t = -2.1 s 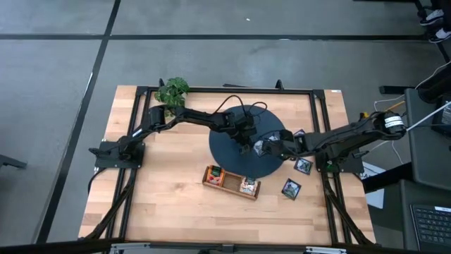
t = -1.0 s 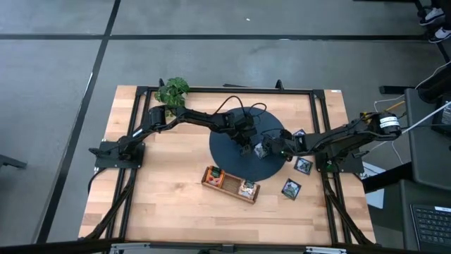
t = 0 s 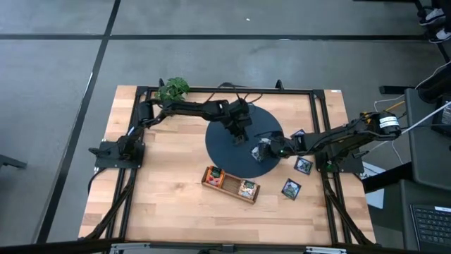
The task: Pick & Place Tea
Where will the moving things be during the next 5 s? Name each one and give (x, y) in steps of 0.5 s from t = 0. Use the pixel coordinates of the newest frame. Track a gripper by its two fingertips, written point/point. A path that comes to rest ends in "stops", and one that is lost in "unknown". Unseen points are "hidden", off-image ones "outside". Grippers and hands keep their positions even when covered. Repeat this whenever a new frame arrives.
dark tea packet: (257, 153) (247, 151) (243, 149) (241, 147) (238, 143) (236, 139) (233, 137) (233, 139) (235, 147) (235, 163) (233, 175)
robot's left gripper: (249, 138)/(249, 139) (247, 138)/(246, 142) (246, 139)/(245, 143) (241, 142)/(240, 146) (240, 144)/(240, 144) (233, 136)/(233, 136) (231, 134)/(231, 134) (231, 139)/(231, 139) (230, 140)/(230, 141) (223, 135)/(223, 135) (221, 138)/(221, 138)
robot's right gripper: (260, 153)/(261, 153) (249, 150)/(249, 150) (243, 147)/(244, 147) (243, 147)/(244, 147) (243, 147)/(244, 146) (240, 147)/(243, 146) (240, 143)/(242, 142) (238, 139)/(240, 138) (238, 144)/(238, 144) (237, 161)/(237, 161) (237, 175)/(237, 175)

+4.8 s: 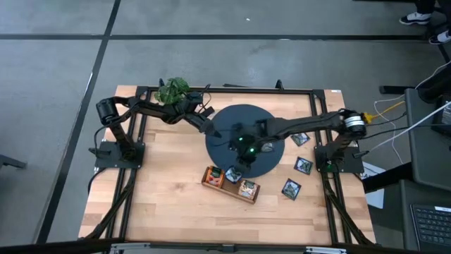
robot's left gripper: (221, 137)/(222, 137) (221, 139)/(221, 139) (221, 139)/(221, 139) (221, 139)/(221, 138) (229, 143)/(229, 143) (241, 128)/(241, 128) (258, 129)/(258, 129) (260, 135)/(260, 135) (263, 144)/(263, 144) (263, 142)/(263, 142) (259, 145)/(259, 145)
robot's right gripper: (237, 172)/(237, 172) (234, 177)/(234, 177) (236, 176)/(236, 176) (235, 176)/(237, 173) (244, 164)/(246, 161) (257, 151)/(260, 150) (262, 142)/(264, 142) (270, 142)/(273, 142) (273, 148)/(276, 149) (272, 149)/(276, 150) (267, 153)/(270, 155)

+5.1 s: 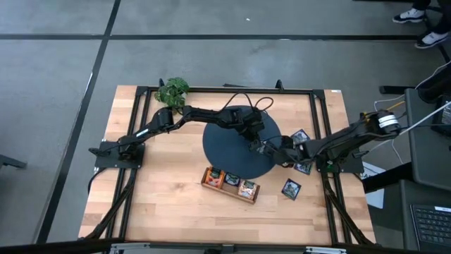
dark tea packet: (232, 179) (231, 181) (231, 185) stops
dark tea packet: (264, 146) (264, 146) (263, 146) (261, 146) (259, 145) (249, 149) (240, 155) (242, 152) (242, 152) (241, 147) (237, 151)
round dark blue mat: (242, 143) (241, 144) (239, 148) (237, 151) (236, 151) (234, 150) stops
wooden tea organizer box: (230, 186) (230, 186) (229, 191) (228, 194) stops
robot's left gripper: (259, 146)/(259, 146) (258, 146)/(258, 146) (257, 147)/(257, 148) (254, 147)/(254, 147) (253, 146)/(253, 146) (247, 139)/(247, 139) (230, 140)/(230, 140) (233, 143)/(233, 143) (242, 142)/(239, 144) (242, 146)/(240, 148) (237, 150)/(237, 150)
robot's right gripper: (266, 153)/(268, 154) (267, 150)/(269, 152) (267, 148)/(269, 150) (266, 147)/(268, 148) (265, 146)/(265, 146) (260, 146)/(260, 146) (247, 157)/(247, 157) (248, 150)/(248, 150) (248, 150)/(248, 149) (248, 144)/(248, 144) (248, 147)/(250, 146)

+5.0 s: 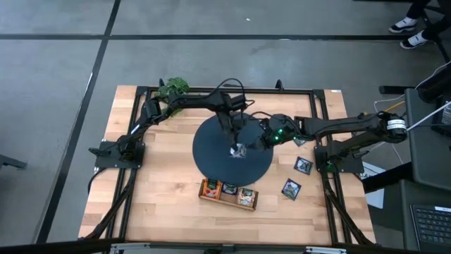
dark tea packet: (237, 151) (251, 152) (249, 146) (248, 148) (249, 154) (247, 168) (241, 175) (235, 183) (231, 188) stops
robot's left gripper: (237, 150)/(237, 150) (252, 152)/(251, 152) (250, 147)/(250, 147) (248, 148)/(248, 148) (241, 151)/(241, 151) (240, 149)/(240, 150) (224, 146)/(224, 147) (213, 152)/(213, 153) (212, 153)/(212, 154) stops
robot's right gripper: (248, 147)/(250, 146) (258, 149)/(261, 148) (255, 150)/(258, 148) (253, 147)/(254, 146) (253, 153)/(253, 153) (251, 166)/(251, 166) (239, 178)/(239, 178) (235, 182)/(235, 182) (235, 184)/(235, 183) stops

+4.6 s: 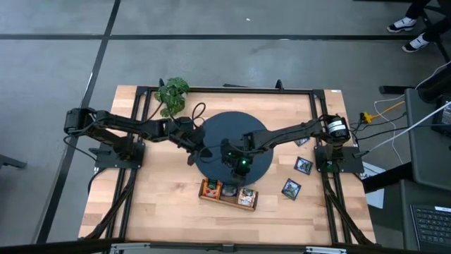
dark tea packet: (291, 189) (291, 189) (291, 189) (291, 189) (285, 184) (278, 180) (273, 176) (271, 174) (265, 171) (263, 169) (279, 184)
round dark blue mat: (233, 149) (233, 149) (233, 149) (233, 149) (233, 149) (233, 149) (233, 149) (231, 147) (227, 144) (225, 142) (223, 141)
robot's left gripper: (212, 155)/(212, 156) (212, 157)/(212, 158) (230, 158)/(230, 159) (253, 165)/(252, 166) (266, 171)/(266, 172) (263, 164)/(264, 165) (261, 169)/(262, 170) (261, 172)/(262, 174) (260, 171)/(261, 175) (256, 173)/(258, 177) (256, 173)/(258, 177)
robot's right gripper: (234, 184)/(235, 183) (235, 185)/(236, 181) (256, 169)/(259, 167) (278, 183)/(281, 182) (297, 189)/(300, 187) (294, 190)/(296, 189) (280, 178)/(281, 178) (279, 176)/(279, 176) (273, 171)/(273, 171) (270, 169)/(270, 169) (263, 176)/(263, 176)

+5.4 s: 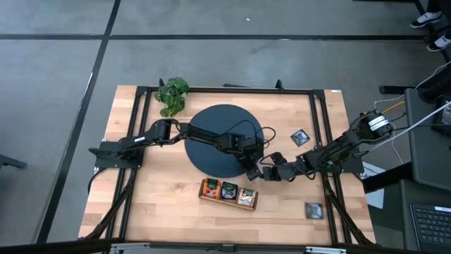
dark tea packet: (314, 211) (316, 213) (318, 214) (318, 214) (316, 214) (314, 213) (315, 212) (309, 209) (288, 198) (279, 194) (279, 194)
robot's right gripper: (261, 176)/(261, 176) (272, 192)/(272, 192) (309, 206)/(309, 206) (319, 216)/(319, 216) (318, 212)/(319, 212) (317, 212)/(317, 212) (315, 207)/(315, 207) (314, 206)/(314, 206) (286, 195)/(286, 195) (271, 181)/(271, 181) (281, 194)/(281, 194)

